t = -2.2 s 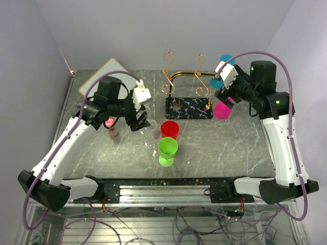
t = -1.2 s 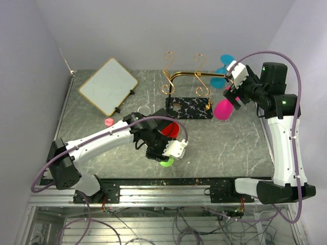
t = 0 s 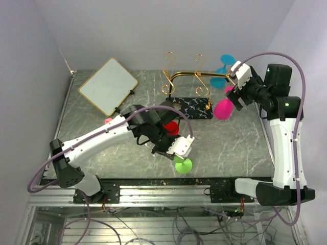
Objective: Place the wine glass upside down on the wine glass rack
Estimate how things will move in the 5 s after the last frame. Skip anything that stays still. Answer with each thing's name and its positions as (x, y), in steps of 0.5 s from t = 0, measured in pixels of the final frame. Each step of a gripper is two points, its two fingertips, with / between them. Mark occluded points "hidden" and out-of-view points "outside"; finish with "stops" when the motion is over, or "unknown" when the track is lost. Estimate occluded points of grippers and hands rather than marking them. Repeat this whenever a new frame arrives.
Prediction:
green wine glass: (179, 158) (172, 122) (161, 83) (159, 69) (160, 68) (161, 68) (165, 67) (180, 51) (197, 37) (204, 36) (200, 43)
robot's left gripper: (173, 159)/(173, 159) (162, 129)/(162, 129) (153, 92)/(153, 92) (153, 80)/(153, 80) (154, 79)/(154, 79) (154, 78)/(154, 78) (153, 76)/(157, 87) (141, 73)/(150, 93) (136, 73)/(147, 93) stops
robot's right gripper: (229, 98)/(242, 83) (217, 89)/(228, 76) (195, 94)/(201, 79) (175, 91)/(181, 80) (174, 77)/(178, 73) (174, 73)/(175, 72) (180, 68)/(180, 68) (200, 51)/(201, 51) (222, 36)/(223, 36) (227, 34)/(228, 34) (217, 37)/(218, 36)

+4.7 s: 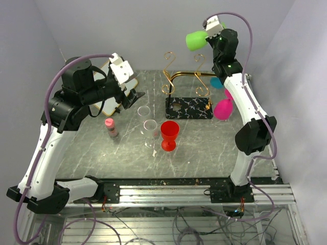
green wine glass: (204, 37) (195, 48) (187, 59) (186, 59) (187, 64) (191, 66) (194, 66) (198, 66) (197, 64) (196, 62) (194, 61)
robot's left gripper: (134, 73)/(145, 93) (134, 73)/(145, 93) (133, 75)/(144, 95) (133, 76)/(143, 97) (133, 77)/(143, 98) stops
robot's right gripper: (223, 35)/(224, 35) (211, 39)/(212, 38) (199, 50)/(199, 50) (198, 49)/(198, 48) (198, 54)/(198, 53) (200, 57)/(200, 56) (203, 58)/(203, 57) (209, 57)/(209, 56) (209, 55)/(209, 54) (208, 52)/(208, 51) (204, 52)/(205, 51)

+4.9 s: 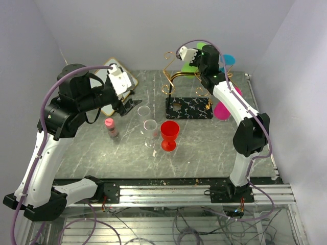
green wine glass: (194, 61) (192, 64) (191, 68) (193, 70) (192, 71) (192, 71) (193, 71) (194, 70) stops
robot's left gripper: (132, 79)/(142, 100) (132, 79)/(142, 101) (131, 80)/(141, 101) (130, 82)/(140, 103) (130, 83)/(140, 105) (129, 83)/(139, 105) (129, 84)/(138, 106) (129, 84)/(138, 106) (129, 84)/(139, 106) (132, 92)/(141, 112) (139, 96)/(148, 113)
robot's right gripper: (206, 52)/(206, 51) (203, 54)/(203, 53) (201, 58)/(202, 57) (199, 59)/(200, 57) (198, 61)/(199, 57) (196, 62)/(198, 57) (196, 63)/(198, 57) (191, 61)/(194, 56) (188, 65)/(191, 59) (191, 65)/(203, 53) (200, 80)/(216, 64)

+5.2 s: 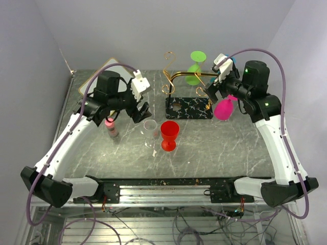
red wine glass: (170, 135) (170, 135) (170, 135) (170, 135) (170, 137) (172, 142) (167, 128) (156, 111) (152, 88) (150, 80) (150, 80)
robot's left gripper: (144, 99)/(152, 115) (168, 109)/(172, 125) (171, 114)/(174, 128) (170, 120)/(172, 128) (172, 126)/(172, 126) (174, 131)/(174, 131) (166, 116)/(166, 116) (144, 99)/(144, 99) (138, 78)/(138, 78) (136, 71)/(136, 71) (136, 71)/(136, 71)
robot's right gripper: (204, 89)/(218, 73) (210, 91)/(223, 77) (210, 92)/(223, 78) (210, 92)/(223, 78) (210, 93)/(223, 79) (212, 93)/(225, 79) (211, 93)/(222, 81) (195, 98)/(201, 82) (178, 105)/(182, 91) (167, 92)/(171, 85) (167, 84)/(168, 82)

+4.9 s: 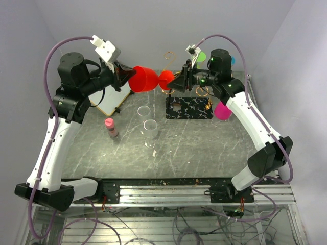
red wine glass: (150, 80) (150, 80) (154, 79) (165, 64) (162, 60) (155, 66) (154, 66) (156, 65) (157, 65) (160, 65) (164, 65)
robot's left gripper: (136, 71)/(136, 71) (137, 71)/(137, 71) (131, 67)/(140, 75) (117, 65)/(133, 78) (106, 67)/(125, 78) stops
robot's right gripper: (166, 85)/(169, 82) (167, 81)/(168, 81) (172, 76)/(172, 75) (185, 61)/(186, 60) (185, 52)/(185, 51) (173, 54)/(173, 53) (171, 53)/(172, 53) (171, 54)/(172, 53) (171, 55)/(172, 55) (175, 55)/(175, 54) (178, 54)/(178, 53)

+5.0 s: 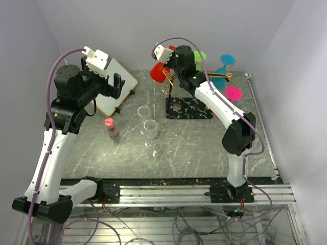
robot's right gripper: (178, 54)/(178, 54) (178, 56)/(179, 55) (179, 52)/(179, 52) (176, 51)/(177, 51) (172, 52)/(172, 52) (170, 56)/(171, 55) (169, 58)/(170, 56) (168, 59)/(169, 57) (167, 60)/(168, 57) (166, 62)/(167, 58) (164, 64)/(166, 59)

